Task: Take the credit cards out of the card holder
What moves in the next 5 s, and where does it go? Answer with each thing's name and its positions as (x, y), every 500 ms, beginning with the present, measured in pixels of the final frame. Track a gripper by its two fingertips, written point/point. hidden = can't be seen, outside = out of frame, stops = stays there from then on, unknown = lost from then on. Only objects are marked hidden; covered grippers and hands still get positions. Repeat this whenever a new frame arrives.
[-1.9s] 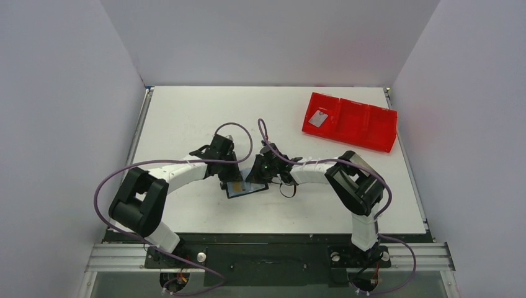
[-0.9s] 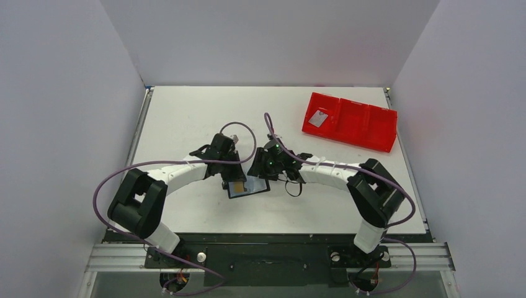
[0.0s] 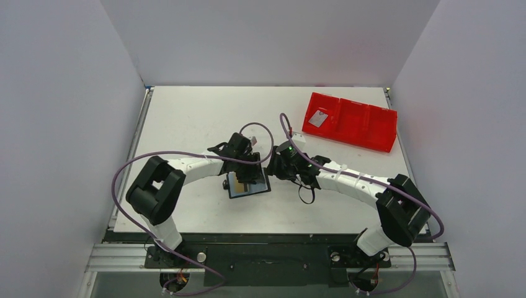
robot's left gripper: (257, 182)/(264, 181) (247, 172)/(256, 170) (236, 176)/(237, 176) (235, 180)/(235, 180) (235, 180)/(235, 180) (239, 179)/(239, 179) (240, 179)/(240, 179) (240, 179)/(240, 179) (237, 180)/(237, 180) stops
robot's right gripper: (267, 170)/(277, 173) (264, 166)/(273, 168) (246, 177)/(250, 177) (245, 179)/(248, 180) (244, 177)/(247, 178) (245, 178)/(249, 179) (248, 177)/(249, 179) (250, 178)/(250, 178) stops

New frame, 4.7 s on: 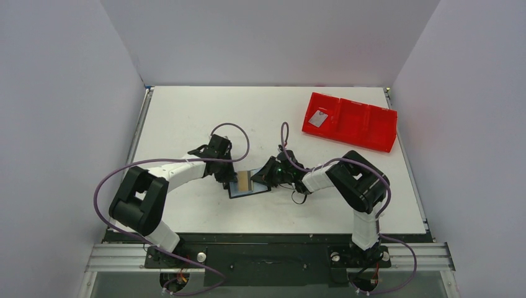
gold credit card: (244, 181) (247, 181) (250, 181) (255, 180) (258, 178) stops
robot's left gripper: (236, 180)/(236, 180) (236, 180)/(236, 180) (236, 180)/(236, 180) (236, 180)/(236, 180) (234, 176)/(236, 176) (246, 175)/(252, 172) (251, 178)/(257, 174) (252, 183)/(259, 178) (256, 181)/(263, 176) stops
robot's right gripper: (252, 178)/(252, 178) (254, 177)/(254, 177) (256, 177)/(256, 177) (262, 175)/(262, 175) (265, 174)/(265, 174) stops

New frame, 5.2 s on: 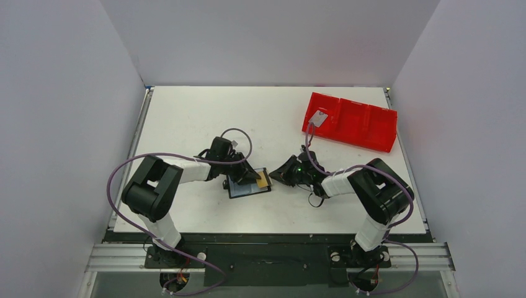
gold credit card: (262, 179) (261, 179) (261, 179) (262, 162) (267, 153) (271, 156) (310, 143) (348, 125) (350, 120) (348, 128) (348, 128)
robot's left gripper: (258, 180)/(260, 178) (260, 176)/(261, 175) (259, 178)/(259, 178) (260, 160)/(260, 160) (264, 150)/(264, 150) (259, 158)/(262, 153) (248, 165)/(254, 162) (246, 167)/(252, 164) (244, 167)/(250, 164) (242, 166)/(248, 163) (233, 172)/(240, 169)
robot's right gripper: (269, 175)/(269, 175) (266, 181)/(266, 181) (266, 178)/(266, 178) (269, 162)/(275, 167) (268, 153)/(269, 155) (273, 155)/(273, 155) (316, 140)/(316, 140) (352, 122)/(352, 122) (353, 115)/(353, 115) (351, 110)/(356, 116) (326, 116)/(335, 122)

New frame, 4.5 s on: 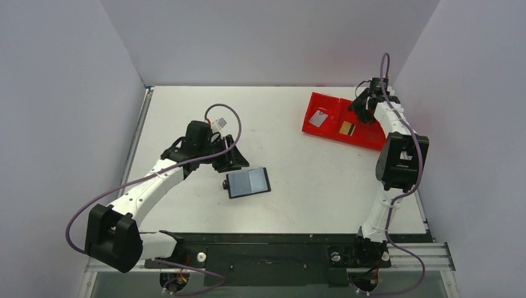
robot's left gripper: (242, 167)/(248, 164) (231, 173)/(238, 170) (216, 181)/(223, 177) (213, 180)/(220, 175) (213, 180)/(219, 176) (215, 182)/(221, 177) (226, 184)/(233, 181) (233, 181)/(239, 179) (234, 183)/(239, 180) stops
robot's right gripper: (351, 110)/(356, 116) (319, 120)/(328, 126) (255, 165)/(265, 166) (239, 181)/(249, 181) (238, 184)/(247, 183) (242, 182)/(243, 182) (242, 182)/(242, 182) (242, 182)/(242, 182) (242, 182)/(242, 182) (243, 182)/(243, 182) (246, 179)/(253, 181)

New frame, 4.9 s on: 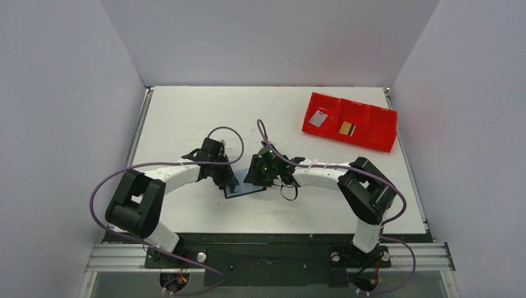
robot's left gripper: (238, 183)/(238, 183) (246, 180)/(247, 180) (255, 180)/(259, 179) (256, 178)/(266, 175) (235, 173)/(244, 169) (232, 181)/(235, 180) (233, 183)/(233, 183) (234, 184)/(234, 184) (237, 183)/(237, 183) stops
robot's right gripper: (245, 181)/(251, 183) (253, 175)/(261, 177) (266, 172)/(274, 174) (269, 171)/(277, 173) (258, 173)/(265, 174) (245, 179)/(252, 181) (244, 182)/(249, 183) (243, 179)/(248, 180) (244, 180)/(248, 181) (247, 179)/(250, 180) (250, 179)/(250, 180)

